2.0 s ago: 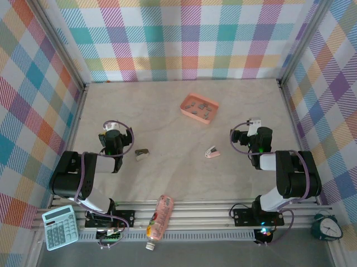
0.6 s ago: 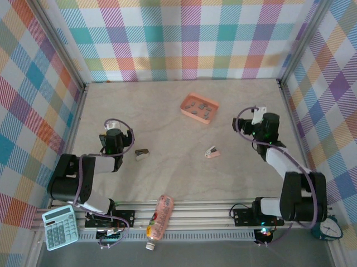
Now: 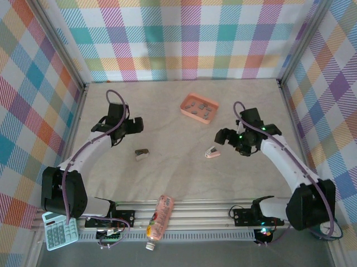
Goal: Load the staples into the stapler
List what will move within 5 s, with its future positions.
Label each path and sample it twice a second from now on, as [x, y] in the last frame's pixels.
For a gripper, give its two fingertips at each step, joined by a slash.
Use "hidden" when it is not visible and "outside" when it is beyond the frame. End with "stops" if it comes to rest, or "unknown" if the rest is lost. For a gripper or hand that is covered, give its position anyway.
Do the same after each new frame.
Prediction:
pink stapler: [212, 152] [212, 152] [211, 152] [208, 150] [205, 150] [206, 150] [207, 149] [207, 151] hidden hidden hidden
robot's left gripper: [120, 126]/[139, 123] [127, 135]/[145, 131] [126, 138]/[144, 134] [126, 138]/[144, 134] [126, 139]/[143, 134] [126, 139]/[143, 134] [126, 140]/[143, 135] [127, 138]/[144, 134] [150, 127]/[162, 128] [170, 129]/[180, 132] [172, 125]/[181, 127]
robot's right gripper: [218, 141]/[235, 149] [209, 151]/[222, 158] [205, 150]/[218, 157] [201, 138]/[213, 143] [202, 144]/[214, 147] [201, 148]/[212, 147] [202, 149]/[210, 148] [203, 152]/[210, 150] [188, 139]/[194, 136] [180, 130]/[185, 123] [178, 129]/[183, 122]

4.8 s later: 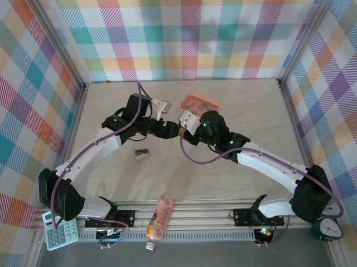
pink stapler: hidden hidden hidden hidden hidden [182, 134] [181, 133] [181, 133] [184, 127] [184, 120] [181, 115]
robot's left gripper: [171, 128]/[181, 131] [173, 123]/[181, 124] [175, 124]/[182, 125] [177, 125]/[183, 126] [180, 126]/[182, 127] [177, 131]/[179, 134] [178, 132]/[179, 135] [179, 132]/[180, 136] [177, 132]/[178, 135] [174, 123]/[176, 126] [174, 119]/[177, 122]
robot's right gripper: [179, 130]/[184, 122] [179, 130]/[183, 123] [179, 128]/[184, 121] [179, 129]/[184, 122] [181, 133]/[191, 121] [192, 132]/[204, 126] [182, 132]/[193, 131] [181, 131]/[191, 131] [195, 126]/[204, 129] [197, 122]/[203, 126] [192, 112]/[196, 116]

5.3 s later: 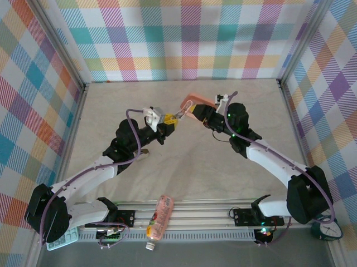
pink stapler: [181, 112] [180, 111] [180, 111] [181, 111] [181, 111] [187, 116] [189, 135] [187, 149] [187, 152] [189, 153] [190, 153]
robot's left gripper: [174, 118]/[176, 120] [172, 117]/[175, 119] [173, 117]/[176, 119] [173, 117]/[176, 119] [174, 117]/[176, 119] [167, 115]/[179, 121] [152, 122]/[166, 124] [149, 125]/[163, 125] [149, 127]/[163, 126] [149, 127]/[163, 126] [146, 130]/[160, 128]
robot's right gripper: [191, 108]/[195, 112] [197, 108]/[201, 112] [191, 105]/[196, 108] [186, 105]/[190, 108] [185, 105]/[187, 106] [192, 106]/[194, 106] [186, 127]/[188, 125] [186, 140]/[187, 139] [187, 145]/[188, 143] [188, 146]/[190, 144] [189, 141]/[194, 139]

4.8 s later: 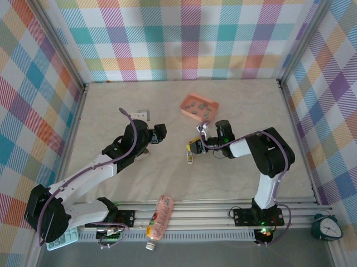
pink stapler: [190, 153] [190, 153] [190, 153] [190, 153] [190, 153] [203, 151] [211, 150] stops
robot's left gripper: [149, 127]/[163, 126] [143, 134]/[157, 131] [147, 142]/[161, 139] [150, 144]/[164, 140] [150, 144]/[163, 140] [150, 143]/[163, 139] [149, 145]/[162, 141] [148, 144]/[161, 139] [141, 140]/[155, 137] [132, 147]/[146, 142] [129, 145]/[142, 141]
robot's right gripper: [187, 146]/[191, 142] [189, 147]/[197, 146] [188, 155]/[199, 156] [186, 155]/[195, 155] [188, 155]/[194, 155] [203, 154]/[207, 155] [209, 154]/[214, 154] [208, 154]/[217, 153] [199, 145]/[209, 145] [187, 144]/[196, 144] [183, 146]/[192, 146]

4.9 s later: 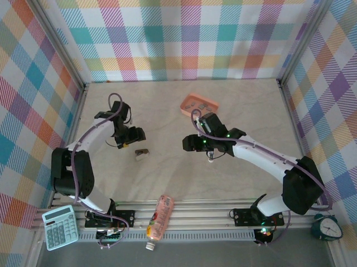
olive and cream stapler: [142, 154] [142, 154] [147, 156] [148, 157] [148, 158] [147, 158] [147, 157] [145, 154] [146, 152] [148, 151] [149, 150]
robot's left gripper: [128, 145]/[142, 140] [134, 147]/[146, 143] [143, 155]/[153, 152] [140, 156]/[150, 155] [142, 162]/[149, 162] [143, 163]/[149, 163] [146, 164]/[147, 164] [141, 152]/[154, 149] [140, 156]/[154, 152] [143, 151]/[155, 147] [145, 150]/[152, 149]
robot's right gripper: [184, 145]/[193, 145] [182, 147]/[191, 146] [181, 148]/[190, 147] stops

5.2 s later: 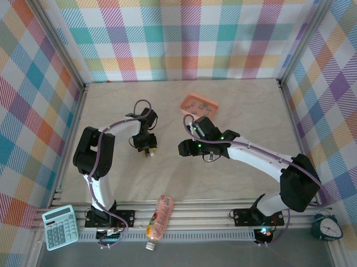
olive and cream stapler: [148, 150] [151, 143] [157, 143] [160, 142] [162, 141] [167, 138] [174, 136] [174, 133] [175, 132] stops
robot's left gripper: [145, 150]/[152, 148] [150, 142]/[156, 140] [157, 141]/[162, 137] [160, 140]/[165, 136] [161, 139]/[166, 134] [154, 139]/[163, 130] [154, 147]/[163, 143] [165, 147]/[173, 146] [170, 144]/[177, 143] [171, 143]/[179, 142] [163, 149]/[171, 156]
robot's right gripper: [180, 151]/[189, 149] [182, 151]/[191, 149] [174, 152]/[183, 150] [163, 145]/[171, 143] [163, 140]/[167, 140] [171, 139]/[174, 139] [179, 135]/[182, 136] [178, 134]/[181, 134] [180, 133]/[182, 134] stops

